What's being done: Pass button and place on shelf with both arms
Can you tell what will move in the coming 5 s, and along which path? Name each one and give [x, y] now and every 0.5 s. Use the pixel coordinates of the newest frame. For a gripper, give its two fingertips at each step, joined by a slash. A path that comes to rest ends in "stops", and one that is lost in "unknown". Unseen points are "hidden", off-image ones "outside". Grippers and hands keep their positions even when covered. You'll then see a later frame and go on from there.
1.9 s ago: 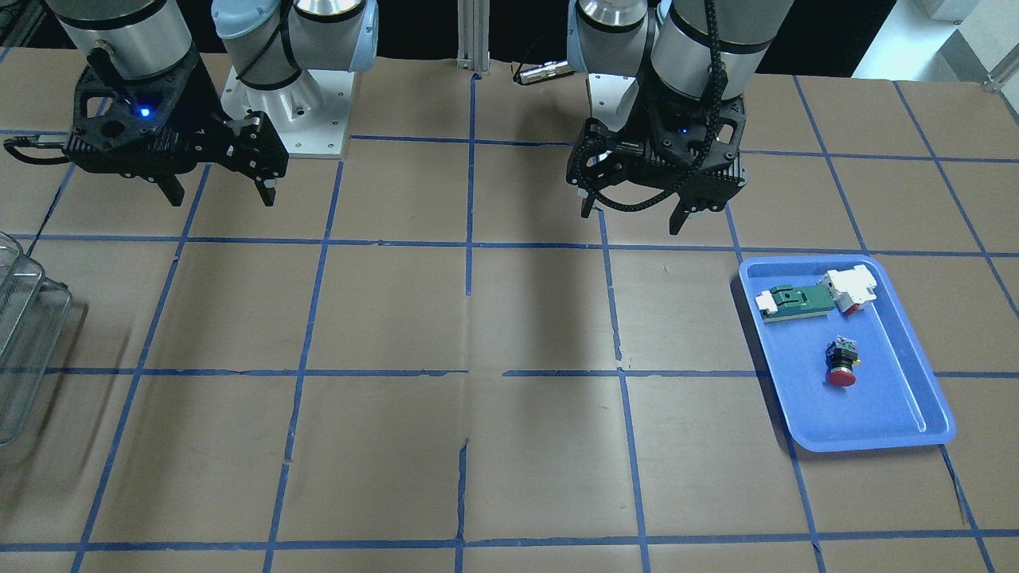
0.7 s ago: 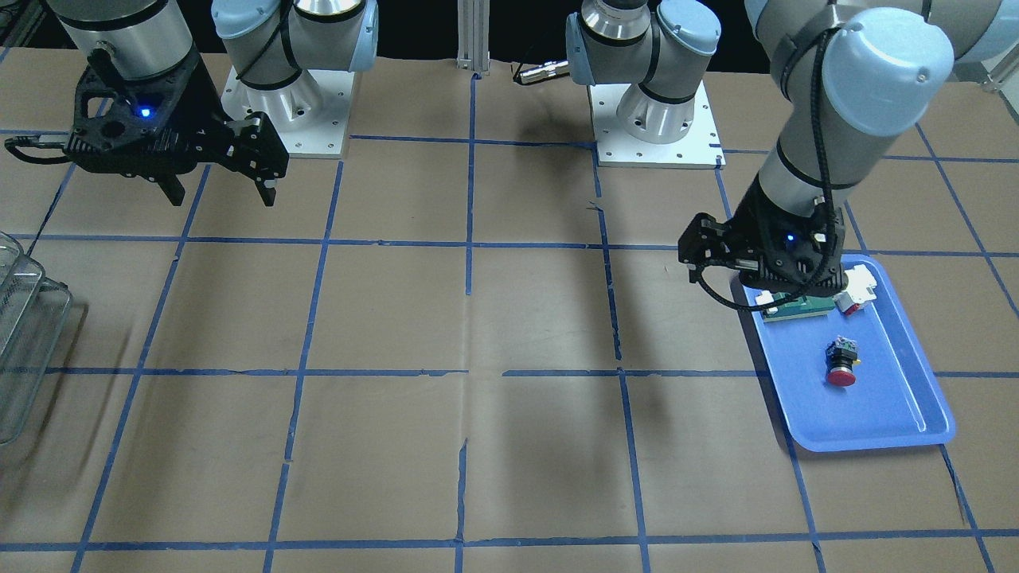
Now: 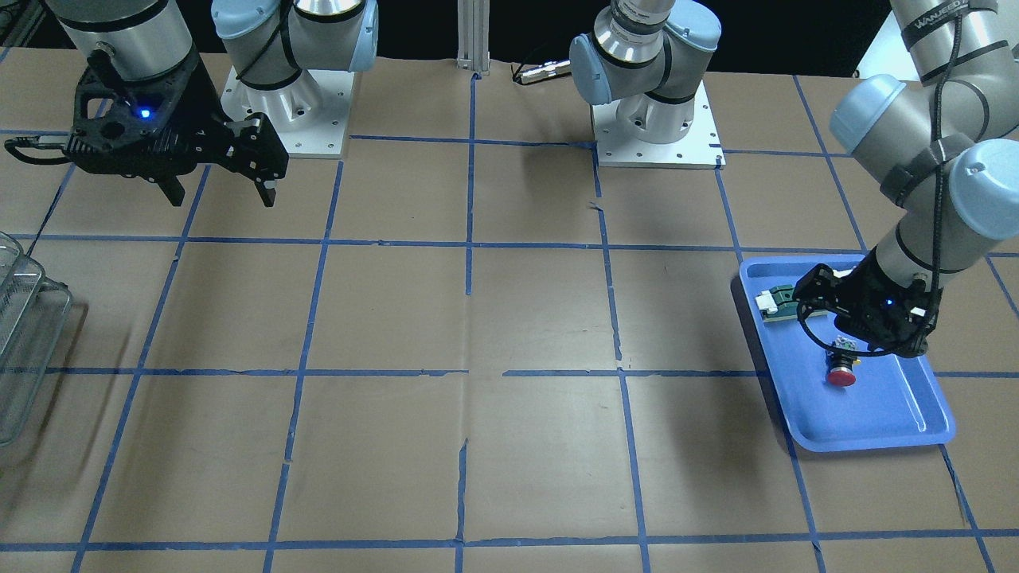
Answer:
red push button: [842, 361] [842, 361] [842, 361] [832, 365] [806, 373] [767, 374] [638, 326] [509, 278] [399, 234] [343, 205] [327, 193]
robot's left gripper: [864, 345]/[801, 319] [880, 360]/[824, 329] [869, 371]/[818, 341] [850, 371]/[825, 355] [855, 387]/[830, 370] [770, 390]/[750, 363] [616, 354]/[606, 322] [484, 296]/[481, 264] [392, 249]/[395, 217] [337, 225]/[345, 194] [320, 212]/[330, 183]
robot's right gripper: [269, 202]/[182, 202] [269, 202]/[182, 202] [269, 202]/[182, 202] [268, 202]/[182, 202] [267, 201]/[180, 200] [310, 182]/[226, 198] [317, 171]/[240, 215] [280, 158]/[225, 226] [282, 157]/[250, 229] [286, 163]/[255, 232] [293, 159]/[257, 230]

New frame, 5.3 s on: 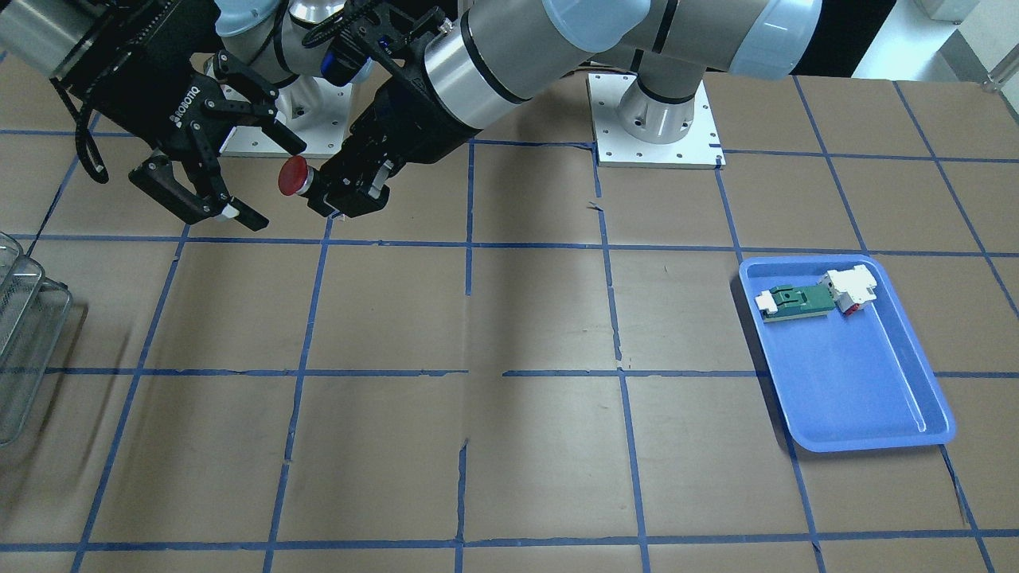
red push button: [318, 186] [316, 181] [315, 178] [314, 177] [314, 175] [314, 175] [287, 189] [240, 212] [207, 229] hidden hidden
robot's left gripper: [316, 205]/[327, 176] [315, 199]/[326, 170] [314, 195]/[325, 166] [313, 193]/[324, 164] [313, 192]/[324, 163] [314, 188]/[325, 160] [302, 183]/[325, 130] [346, 211]/[362, 149] [467, 283]/[449, 216] [596, 292]/[543, 233] [667, 251]/[597, 209]
robot's right gripper: [304, 152]/[267, 224] [309, 137]/[272, 206] [312, 134]/[275, 202] [319, 133]/[281, 202] [321, 136]/[285, 202] [319, 159]/[302, 191] [318, 159]/[301, 191] [310, 166]/[293, 198] [142, 234]/[116, 264] outside outside

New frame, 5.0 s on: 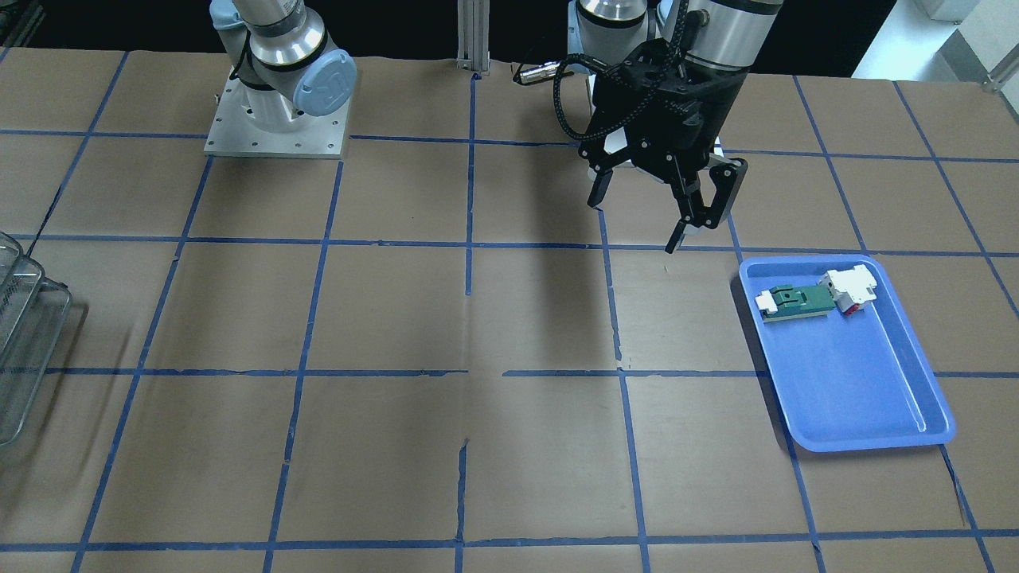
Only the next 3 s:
robot's left gripper: [667, 251]/[597, 209] [700, 228]/[620, 204] [698, 197]/[620, 181] [692, 178]/[616, 162] [686, 175]/[614, 159] [688, 184]/[615, 170] [687, 189]/[614, 179]
robot's right gripper: outside outside outside outside [116, 205]/[10, 236] [287, 210]/[192, 222] [272, 190]/[181, 190]

